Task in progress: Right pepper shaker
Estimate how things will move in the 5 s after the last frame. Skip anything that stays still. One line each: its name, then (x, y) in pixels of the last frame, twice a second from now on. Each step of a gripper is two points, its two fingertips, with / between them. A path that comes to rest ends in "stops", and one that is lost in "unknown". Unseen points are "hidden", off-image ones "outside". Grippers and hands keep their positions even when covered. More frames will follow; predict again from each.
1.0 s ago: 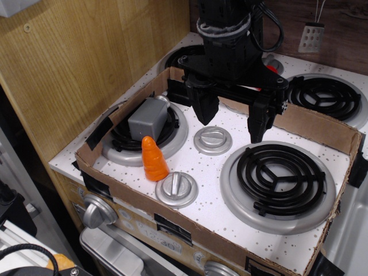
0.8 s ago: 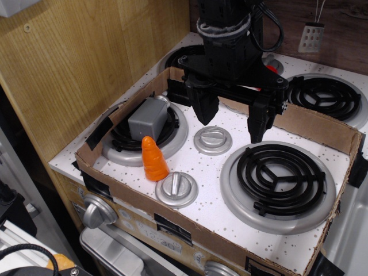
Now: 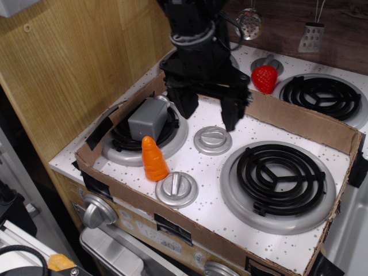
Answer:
gray pepper shaker: (149, 118) (149, 118) (149, 118) (147, 118) (144, 118) (145, 121) (158, 120) (173, 107) hidden hidden hidden
black robot gripper: (186, 118)/(230, 131) (158, 112)/(197, 122) (140, 115)/(177, 125) (132, 120)/(168, 129) (125, 126)/(160, 133) (129, 122)/(161, 131) (143, 118)/(173, 126) (165, 105)/(197, 112) (198, 103)/(229, 110) (233, 133)/(265, 137) (256, 156)/(289, 158)

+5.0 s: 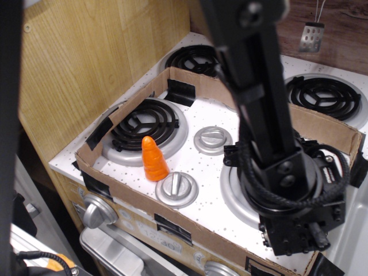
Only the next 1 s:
black robot gripper: (256, 156)/(289, 158) (264, 161)/(297, 164) (266, 169)/(299, 172)

